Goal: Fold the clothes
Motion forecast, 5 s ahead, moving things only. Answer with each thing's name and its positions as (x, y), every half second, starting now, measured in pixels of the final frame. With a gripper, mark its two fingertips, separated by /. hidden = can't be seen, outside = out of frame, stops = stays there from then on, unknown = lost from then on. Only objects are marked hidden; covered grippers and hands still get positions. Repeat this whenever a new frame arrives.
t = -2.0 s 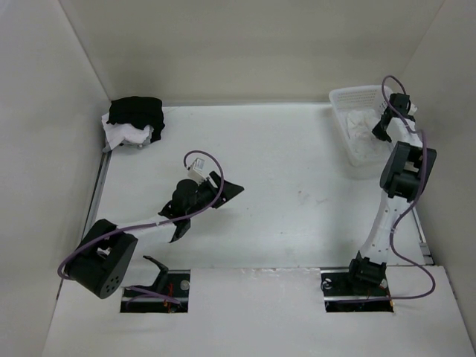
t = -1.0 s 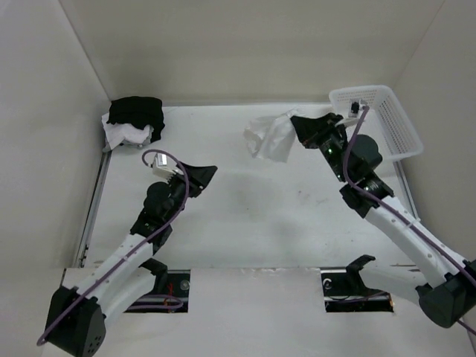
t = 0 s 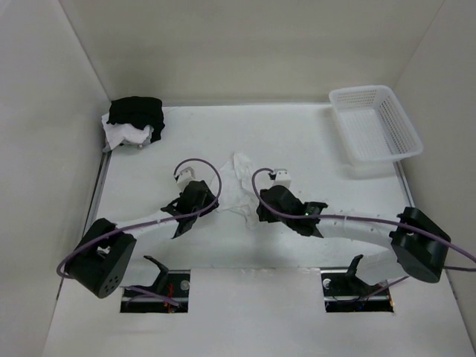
white tank top: (239, 191) (239, 191) (239, 191) (239, 191) (239, 191) (238, 189) (236, 176) (242, 171) (248, 167) stops
robot's left gripper: (206, 203)/(216, 199) (197, 186)/(207, 180) (229, 151)/(237, 150) (233, 145)/(239, 145) (233, 156)/(237, 156) (233, 152)/(235, 152) (229, 135)/(231, 135) (187, 109)/(190, 107) (182, 203)/(187, 197) (206, 196)/(211, 192) (206, 198)/(210, 196)
robot's right gripper: (257, 210)/(266, 209) (252, 176)/(253, 175) (276, 194)/(278, 194) (277, 196)/(282, 197) (277, 198)/(284, 198) (275, 208)/(280, 209) (267, 171)/(267, 171) (283, 131)/(287, 131) (279, 191)/(288, 192) (293, 191)/(297, 192) (299, 187)/(307, 190)

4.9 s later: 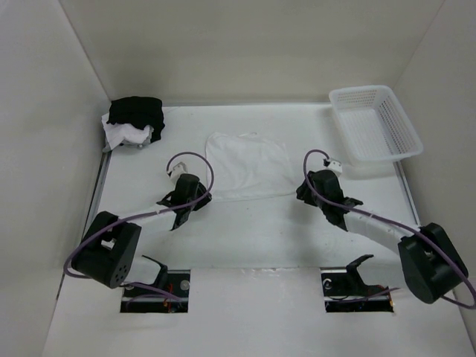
white tank top: (248, 167) (248, 167) (248, 167) (246, 170) (249, 176) (237, 183) (240, 162) (237, 114) (241, 168) (245, 202) (246, 194)
robot's left gripper: (204, 197)/(210, 194) (207, 197)/(208, 197) (203, 192)/(204, 191) (203, 193)/(205, 192) (186, 157)/(188, 156) (158, 125)/(159, 125) (179, 123)/(180, 122) (174, 112)/(175, 110) (189, 208)/(190, 207) (190, 209)/(191, 208) (199, 164)/(200, 163)
robot's right gripper: (298, 189)/(306, 192) (295, 184)/(303, 187) (294, 189)/(297, 190) (291, 192)/(291, 192) (299, 162)/(299, 162) (313, 130)/(313, 130) (283, 107)/(283, 107) (298, 103)/(298, 103) (286, 218)/(286, 218) (285, 237)/(285, 237) (297, 186)/(297, 186)

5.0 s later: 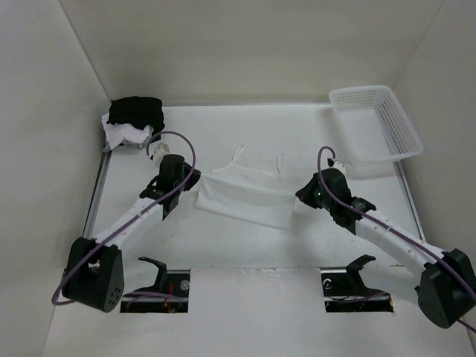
white tank top: (246, 196) (246, 176) (246, 173) (246, 173) (246, 173) (246, 173) (246, 173) (247, 179) (236, 207) (239, 218) (243, 198)
robot's left gripper: (197, 172)/(199, 171) (208, 135)/(209, 133) (193, 150)/(199, 144) (196, 177)/(203, 171) (200, 177)/(203, 173) (199, 180)/(202, 178) (200, 179)/(203, 176) (199, 178)/(200, 177) (176, 171)/(177, 170) (185, 189)/(186, 188) (200, 161)/(201, 160)
robot's right gripper: (297, 193)/(297, 193) (297, 162)/(297, 162) (292, 160)/(300, 164) (277, 193)/(283, 194) (280, 205)/(287, 207) (280, 204)/(284, 205) (281, 205)/(283, 205) (285, 204)/(285, 204) (289, 215)/(289, 215) (293, 208)/(293, 208) (291, 176)/(291, 176)

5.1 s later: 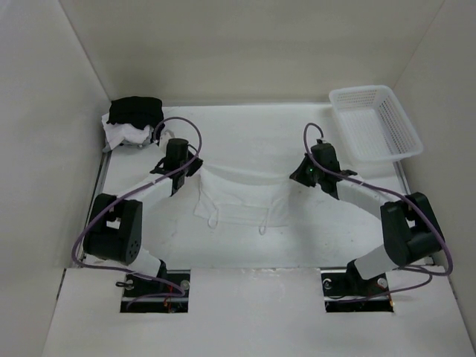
white tank top: (243, 196) (245, 194) (243, 201) (242, 208) (242, 208) (242, 208) (241, 208) (238, 208) (235, 207) (234, 207) (239, 204)
robot's left gripper: (200, 161)/(201, 160) (194, 177)/(195, 176) (191, 195)/(192, 194) (183, 205)/(188, 201) (224, 195)/(229, 193) (238, 209)/(244, 207) (240, 209)/(245, 207) (202, 189)/(207, 185) (192, 197)/(197, 193) (211, 208)/(220, 203) (207, 219)/(218, 211)
robot's right gripper: (291, 176)/(291, 176) (294, 183)/(294, 183) (288, 205)/(288, 205) (284, 227)/(289, 228) (289, 209)/(297, 213) (280, 210)/(284, 213) (290, 208)/(290, 208) (254, 191)/(254, 191) (213, 197)/(220, 198) (235, 194)/(235, 194) (249, 201)/(257, 202)

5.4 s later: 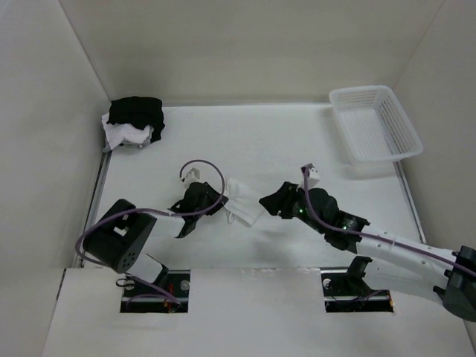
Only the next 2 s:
white tank top: (242, 202) (226, 133) (151, 111) (136, 115) (136, 115)
robot's left gripper: (224, 199)/(227, 198) (240, 132)/(241, 131) (128, 103)/(132, 96) (124, 150)/(127, 137) (204, 160)/(217, 151)
robot's right gripper: (260, 199)/(269, 200) (274, 197)/(282, 199) (273, 199)/(282, 200) (262, 209)/(278, 210) (267, 208)/(285, 209)

